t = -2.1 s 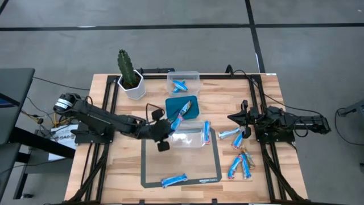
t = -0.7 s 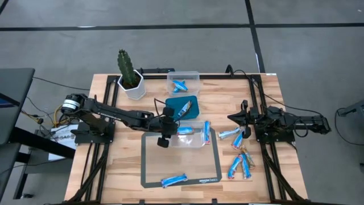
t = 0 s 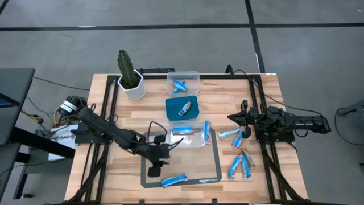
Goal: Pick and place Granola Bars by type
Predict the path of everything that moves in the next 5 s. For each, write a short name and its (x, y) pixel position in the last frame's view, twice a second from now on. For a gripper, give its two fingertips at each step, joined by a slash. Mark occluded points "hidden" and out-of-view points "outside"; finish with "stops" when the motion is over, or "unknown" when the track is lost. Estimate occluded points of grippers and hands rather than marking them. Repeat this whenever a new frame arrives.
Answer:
blue granola bar: (174, 181) (174, 181) (174, 181) (174, 181) (174, 181) (175, 181) (180, 169) (179, 134) (176, 99) (176, 92) (179, 94)
robot's left gripper: (170, 157)/(170, 163) (163, 171)/(163, 176) (171, 174)/(171, 180) (172, 175)/(172, 181) (172, 178)/(172, 184) (172, 181)/(172, 182) (177, 177)/(177, 178) (179, 132)/(179, 133) (172, 103)/(173, 104) (171, 96)/(172, 97) (173, 98)/(173, 100)

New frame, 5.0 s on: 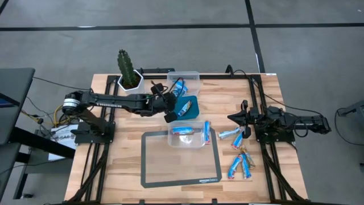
blue granola bar: (179, 94) (181, 104) (177, 106) stops
robot's left gripper: (173, 98)/(173, 100) (178, 103)/(178, 105) (176, 100)/(177, 104) (176, 109)/(177, 114) (160, 123)/(160, 128) (153, 122)/(153, 127) (149, 120)/(149, 125) (145, 121)/(145, 126) stops

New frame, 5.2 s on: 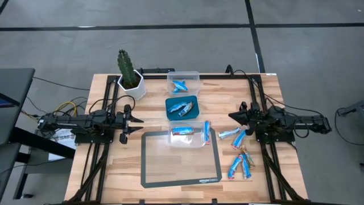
blue granola bar: (207, 132) (207, 132) (207, 132) (207, 132) (207, 132) (208, 132) (208, 132) (208, 131) (208, 126) (204, 123) (197, 127)
robot's right gripper: (229, 115)/(229, 115) (224, 112)/(224, 112) (215, 115)/(215, 115) (215, 121)/(215, 121) (210, 126)/(214, 124) (204, 128)/(210, 126) (205, 129)/(210, 126) (207, 128)/(209, 127) (208, 122)/(209, 121) (201, 118)/(201, 117) (195, 127)/(195, 125)

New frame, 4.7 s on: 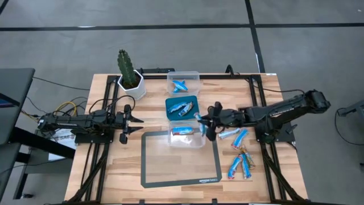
blue granola bar: (201, 124) (194, 129) (192, 130) (190, 130) stops
robot's right gripper: (199, 121)/(199, 119) (191, 127)/(191, 124) (189, 128)/(190, 126) (189, 131)/(190, 124) (206, 126)/(209, 120) (225, 125)/(228, 119) (227, 133)/(229, 127) (227, 134)/(228, 128) (228, 137)/(230, 130) (225, 135)/(226, 132) (223, 132)/(223, 131)

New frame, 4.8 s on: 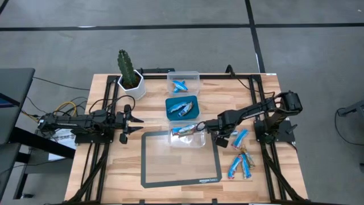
white and blue granola bar: (227, 134) (221, 122) (207, 98) (195, 84) (185, 77) (184, 79) (185, 82) stops
robot's right gripper: (224, 134)/(225, 133) (220, 123)/(220, 122) (201, 97)/(202, 97) (191, 82)/(192, 81) (185, 75)/(185, 74) (183, 76)/(184, 74) (187, 84)/(190, 79) (205, 108)/(207, 102) (221, 128)/(225, 123) (235, 149)/(239, 146) (244, 155)/(249, 153)

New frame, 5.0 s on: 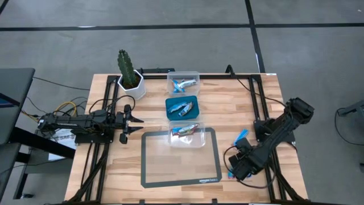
gold granola bar: hidden hidden hidden hidden hidden hidden hidden hidden (196, 78) (192, 75) (187, 75)
blue granola bar: (245, 166) (245, 166) (245, 165) (245, 164) hidden hidden (235, 156) stops
robot's right gripper: (244, 155)/(249, 153) (245, 154)/(250, 152) (247, 153)/(249, 153) (247, 153)/(248, 153) (244, 149)/(244, 149) (233, 136)/(233, 136) (221, 120)/(221, 120) (209, 100)/(209, 100) (196, 80)/(197, 80) (193, 70)/(193, 70) (186, 74)/(186, 74)

